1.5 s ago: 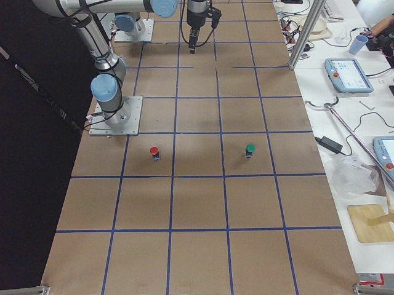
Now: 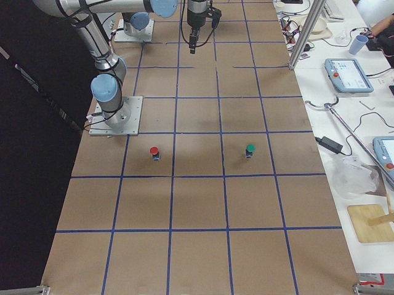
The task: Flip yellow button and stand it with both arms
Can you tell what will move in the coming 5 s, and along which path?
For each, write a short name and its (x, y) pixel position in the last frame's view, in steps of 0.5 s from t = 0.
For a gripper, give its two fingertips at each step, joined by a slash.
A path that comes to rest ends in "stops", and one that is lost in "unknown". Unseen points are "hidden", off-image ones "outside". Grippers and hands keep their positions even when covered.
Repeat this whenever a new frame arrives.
black robot gripper: (192, 53)/(192, 50) (192, 53)/(192, 50) (192, 53)/(192, 50) (192, 53)/(192, 50) (192, 53)/(192, 50) (192, 53)/(192, 50) (192, 53)/(192, 50) (192, 53)/(192, 50) (192, 49)/(191, 46) (192, 37)/(191, 33) (192, 29)/(191, 24)

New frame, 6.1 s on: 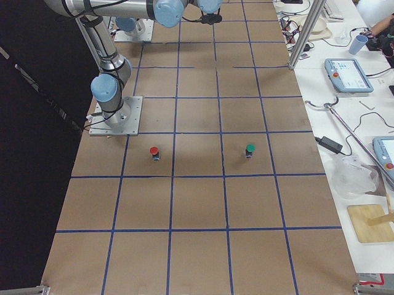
yellow push button: hidden hidden hidden hidden hidden hidden hidden hidden (192, 29) (193, 71) (197, 94)
black robot gripper: outside outside outside outside outside outside outside outside (188, 32)/(187, 28) (191, 72)/(190, 69) (195, 96)/(195, 93)

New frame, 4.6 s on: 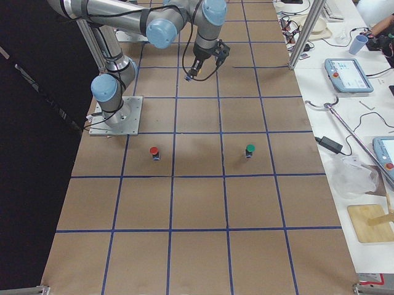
yellow push button: (193, 75) (198, 96) (202, 117) (207, 138) (206, 142) (205, 145) (204, 148) stops
black robot gripper: (191, 76)/(190, 74) (196, 98)/(195, 95) (200, 120)/(200, 117) (205, 142)/(205, 139) (204, 146)/(204, 142) (202, 149)/(203, 145) (201, 152)/(201, 148) (201, 152)/(201, 149) (200, 153)/(201, 149) stops

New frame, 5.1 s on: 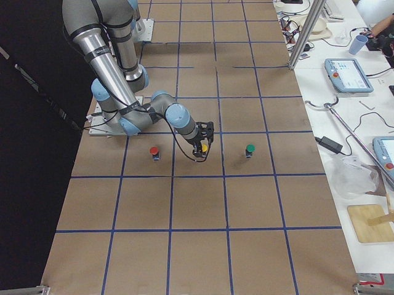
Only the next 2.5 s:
black robot gripper: (198, 155)/(199, 148) (200, 143)/(200, 137) (201, 130)/(201, 126) (197, 103)/(197, 100) (192, 72)/(192, 70) (188, 51)/(188, 49)

